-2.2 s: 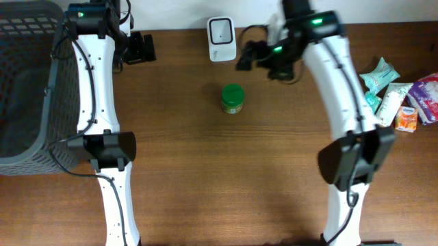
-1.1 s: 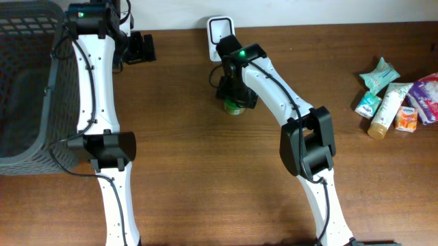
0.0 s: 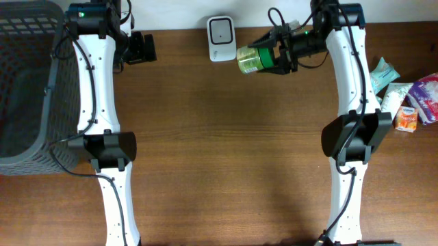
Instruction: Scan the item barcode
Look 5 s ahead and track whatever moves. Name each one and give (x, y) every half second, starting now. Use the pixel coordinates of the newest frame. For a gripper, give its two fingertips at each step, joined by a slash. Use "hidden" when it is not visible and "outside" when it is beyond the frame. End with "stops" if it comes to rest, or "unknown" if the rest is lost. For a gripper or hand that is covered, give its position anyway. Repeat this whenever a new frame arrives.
small jar with green lid: (255, 59) (248, 49) (236, 53) (229, 57) hidden hidden hidden (353, 68) (349, 74) stops
robot's right gripper: (249, 49)/(254, 65) (242, 39)/(245, 59) (242, 36)/(245, 56) (222, 35)/(236, 43) (212, 12)/(227, 16) (212, 11)/(227, 13) (309, 28)/(324, 34) (341, 68)/(356, 77) (355, 40)/(385, 59) (345, 82)/(386, 100) (336, 143)/(376, 159)

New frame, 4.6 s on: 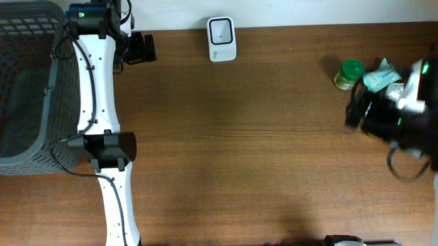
robot's left gripper: (122, 65)/(155, 58) (122, 65)/(155, 58) (122, 65)/(155, 58) (122, 65)/(155, 58) (122, 65)/(155, 58) (122, 65)/(155, 58) (122, 65)/(155, 58) (122, 65)/(155, 58) (127, 64)/(160, 57) (139, 112)/(175, 117) (156, 108)/(190, 116)
robot's right gripper: (344, 106)/(385, 122) (336, 144)/(376, 159) (307, 145)/(341, 144) (303, 150)/(338, 141) (306, 146)/(341, 139) (304, 150)/(340, 144) (307, 149)/(343, 145) stops

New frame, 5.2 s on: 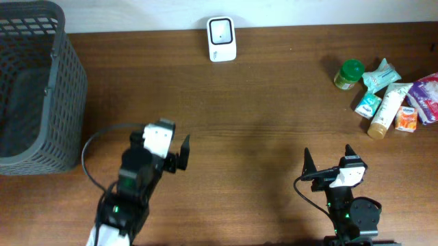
robot's left gripper: (152, 125)/(187, 135) (137, 146)/(172, 153) (121, 155)/(157, 158) (114, 155)/(150, 154) stops

